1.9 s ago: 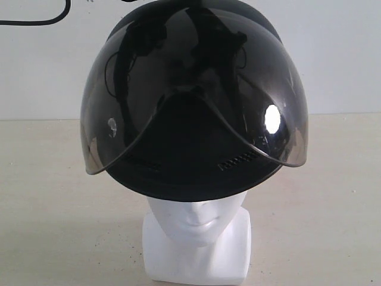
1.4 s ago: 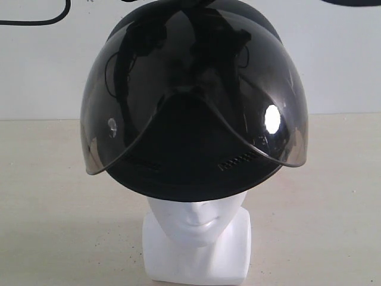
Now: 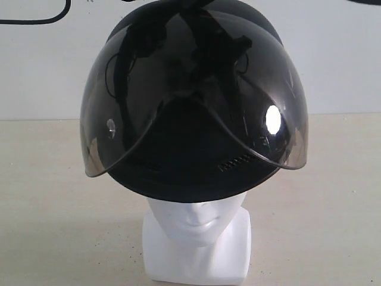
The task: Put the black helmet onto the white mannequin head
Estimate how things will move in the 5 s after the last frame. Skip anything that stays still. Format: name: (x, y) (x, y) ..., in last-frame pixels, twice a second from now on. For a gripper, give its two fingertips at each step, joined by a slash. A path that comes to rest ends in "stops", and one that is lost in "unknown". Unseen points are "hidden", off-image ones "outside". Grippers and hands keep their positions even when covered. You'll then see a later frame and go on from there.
black helmet with tinted visor: (194, 101) (194, 102) (194, 105) (196, 112) (197, 119) (197, 120) (196, 121) stops
left gripper: outside outside outside outside outside outside outside outside (30, 70)/(30, 86) (33, 86)/(32, 101) (34, 89)/(32, 104)
right gripper: (180, 4)/(189, 10) (179, 6)/(188, 13) (175, 13)/(185, 23) (166, 41)/(175, 57) (159, 90)/(169, 106) (186, 151)/(199, 167) outside outside outside outside outside

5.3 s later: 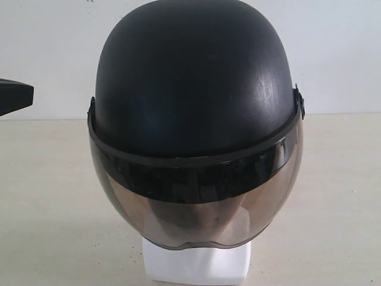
left gripper: (33, 88)/(32, 104) (33, 88)/(32, 103) (33, 87)/(32, 103) (33, 87)/(32, 102) (24, 79)/(24, 95) (16, 71)/(15, 87) outside outside outside outside outside

